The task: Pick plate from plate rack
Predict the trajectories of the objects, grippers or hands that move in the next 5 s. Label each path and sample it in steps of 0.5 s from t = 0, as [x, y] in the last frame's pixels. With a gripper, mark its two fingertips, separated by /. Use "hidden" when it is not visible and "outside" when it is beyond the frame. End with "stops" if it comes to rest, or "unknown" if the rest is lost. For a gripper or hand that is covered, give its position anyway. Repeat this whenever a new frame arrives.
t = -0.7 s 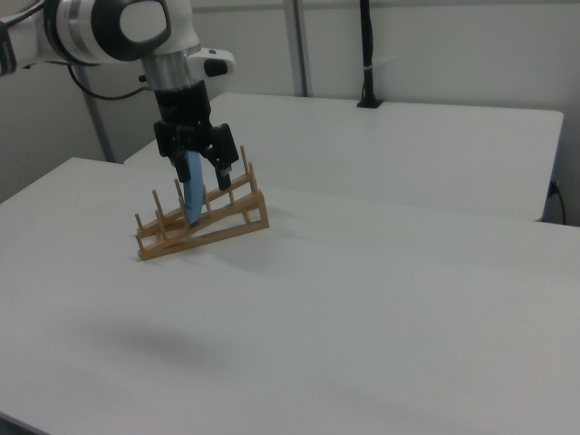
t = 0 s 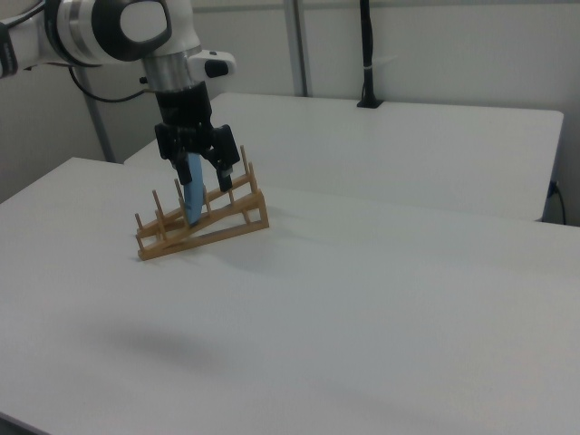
blue plate: [193, 180] [193, 180] [193, 180] [193, 180] [193, 180] [193, 180] [193, 175] [192, 169] [193, 155] [190, 178] [183, 242]
gripper: [227, 189]/[191, 183] [227, 169]/[190, 165] [209, 153]/[177, 152] [196, 164]/[174, 164] [205, 168]/[192, 168] [203, 168]/[193, 168] [196, 166]/[189, 167] [199, 164]/[197, 165] [203, 141]/[202, 141] [220, 147]/[219, 147] [240, 205]/[238, 205]

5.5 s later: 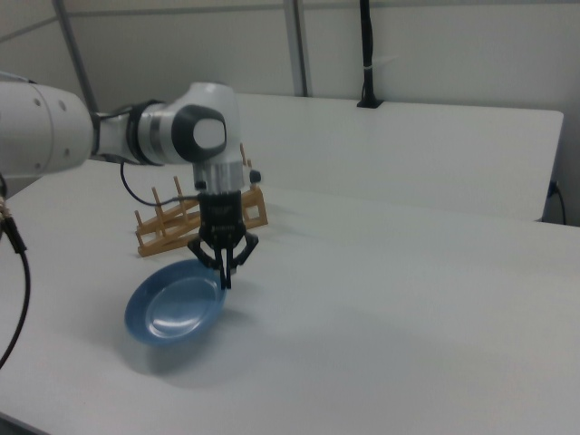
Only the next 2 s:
blue plate: [176, 303] [173, 318] [170, 331] stops
gripper: [229, 287]/[227, 287] [226, 316]/[220, 317] [244, 299]/[211, 300] [253, 241]/[210, 245] [232, 191]/[198, 188]

